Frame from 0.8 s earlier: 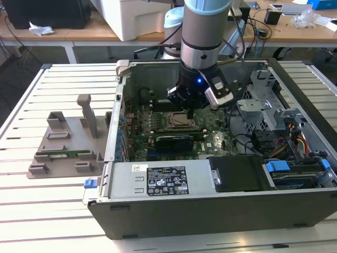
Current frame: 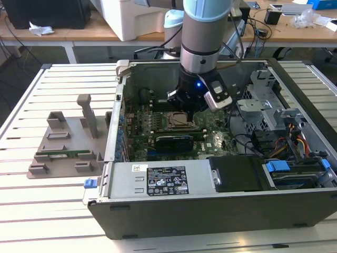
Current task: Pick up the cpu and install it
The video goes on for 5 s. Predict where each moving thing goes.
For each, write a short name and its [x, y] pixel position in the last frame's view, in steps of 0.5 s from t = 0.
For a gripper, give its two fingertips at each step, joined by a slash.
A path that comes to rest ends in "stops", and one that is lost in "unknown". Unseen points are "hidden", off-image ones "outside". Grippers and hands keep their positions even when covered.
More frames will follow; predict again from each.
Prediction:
metal CPU socket locking lever: [183, 123] [182, 125] [182, 126] [181, 127] stops
gripper: [189, 120]/[189, 120] [178, 126]/[177, 126] [173, 127]/[172, 127] [170, 127]/[170, 127] [167, 128]/[166, 128] [165, 129]/[165, 129] [165, 129]/[165, 129] [165, 128]/[164, 128] [165, 126]/[165, 126] [167, 121]/[166, 121] [171, 118]/[171, 118]

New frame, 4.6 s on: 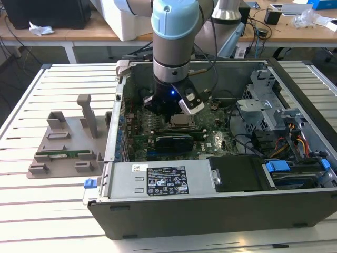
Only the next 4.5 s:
gripper: [167, 120]/[167, 120] [171, 118]/[171, 118] [174, 118]/[174, 118] [179, 118]/[179, 118] [184, 117]/[184, 117] [185, 115]/[185, 115] [186, 112]/[185, 112] [186, 105]/[186, 105] [187, 99]/[187, 99] [187, 94]/[187, 94]

